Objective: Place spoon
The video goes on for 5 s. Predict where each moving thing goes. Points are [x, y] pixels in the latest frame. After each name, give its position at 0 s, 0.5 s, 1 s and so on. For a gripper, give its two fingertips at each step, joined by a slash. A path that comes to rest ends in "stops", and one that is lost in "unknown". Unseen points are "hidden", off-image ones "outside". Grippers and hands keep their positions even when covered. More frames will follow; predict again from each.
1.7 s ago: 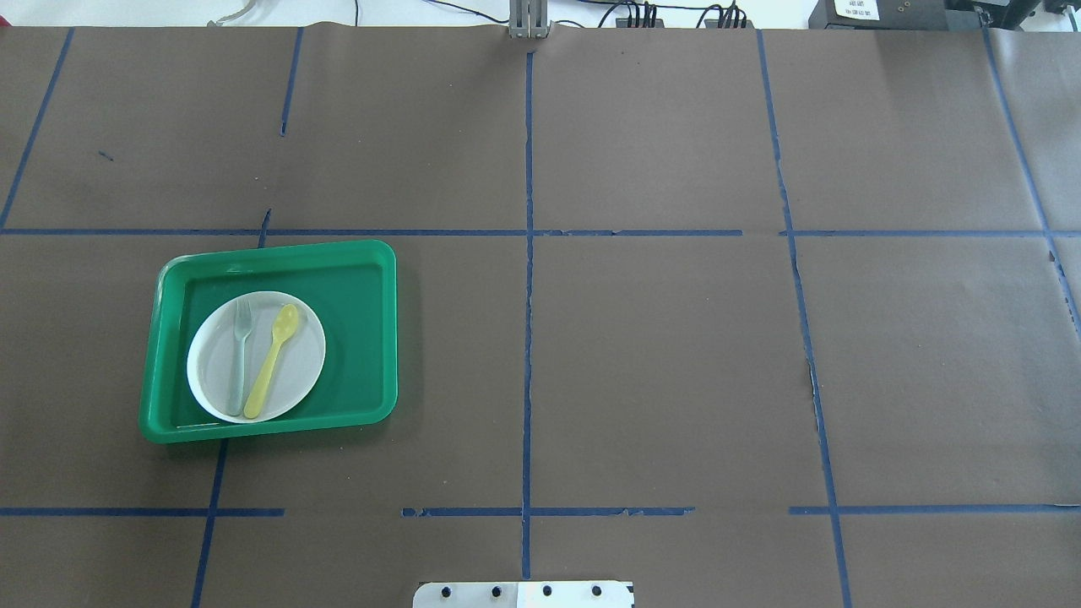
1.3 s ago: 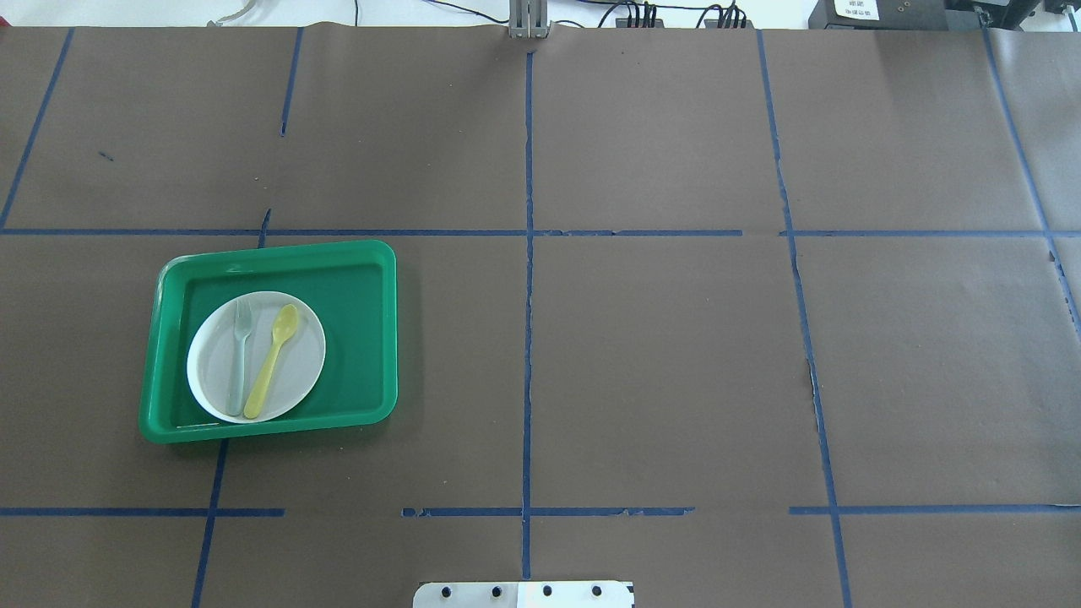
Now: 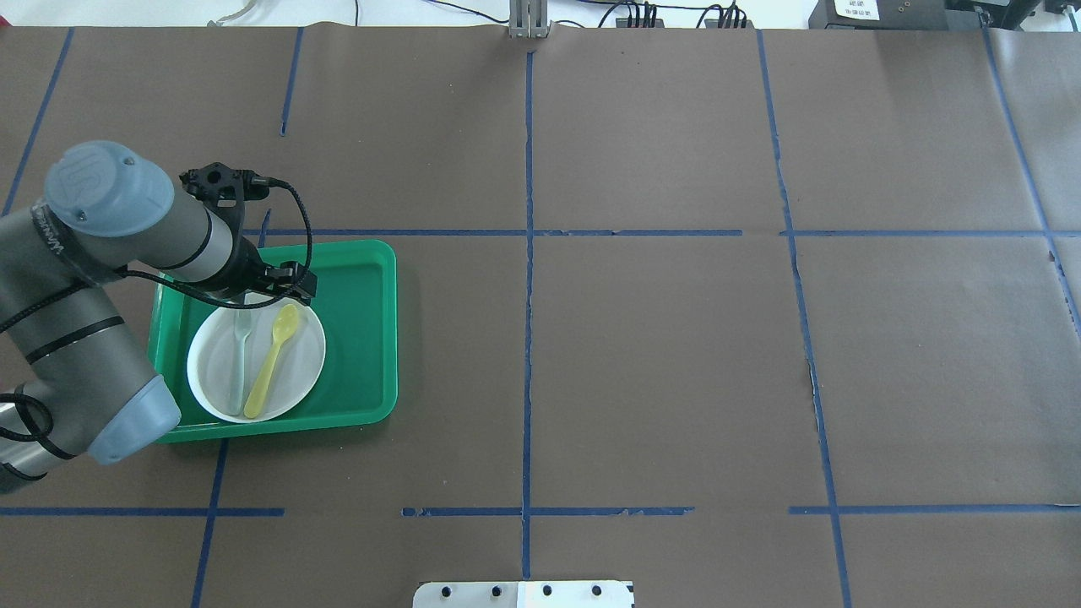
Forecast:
yellow plastic spoon: [272, 358] [272, 358] [272, 358] [272, 358] [272, 358] [272, 358] [266, 355] [257, 350] [283, 330] [328, 313] [343, 316]
robot's left gripper: [243, 296]/[304, 297] [241, 318]/[292, 320] [246, 328]/[292, 330] [256, 342]/[298, 344] [262, 351]/[298, 353] [264, 352]/[295, 355] [274, 354]/[283, 355] [257, 345]/[267, 346] [270, 319]/[280, 319] [328, 303]/[338, 303] [339, 310]/[348, 310]

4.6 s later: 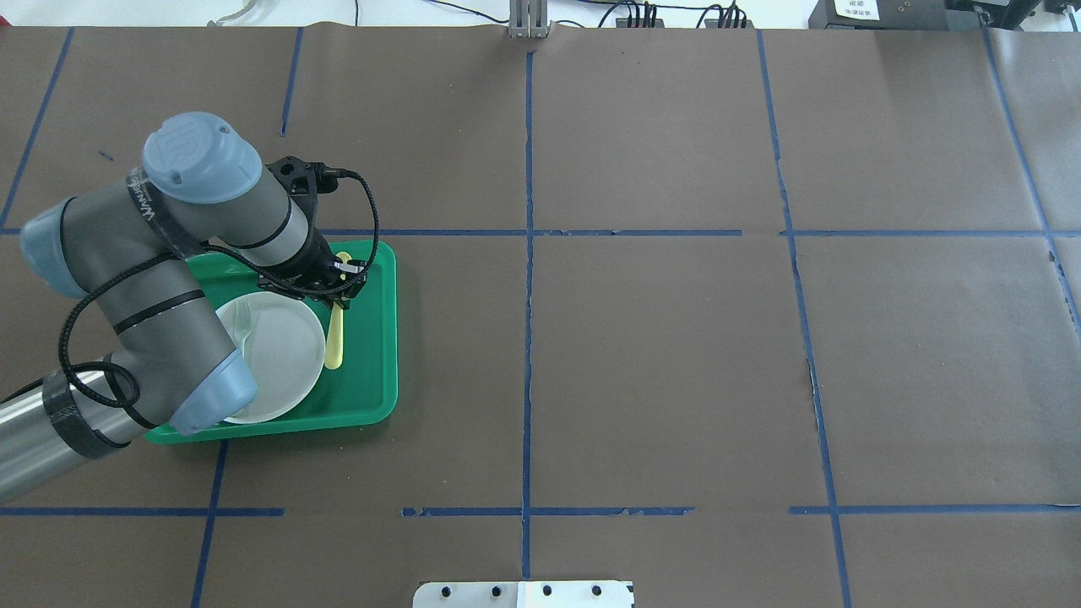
robot's left gripper: [334, 304]/[344, 303] [340, 313]/[349, 312] [339, 322]/[357, 322] [333, 315]/[364, 314] [256, 235]/[323, 237] [62, 132]/[133, 155] outside outside outside stops

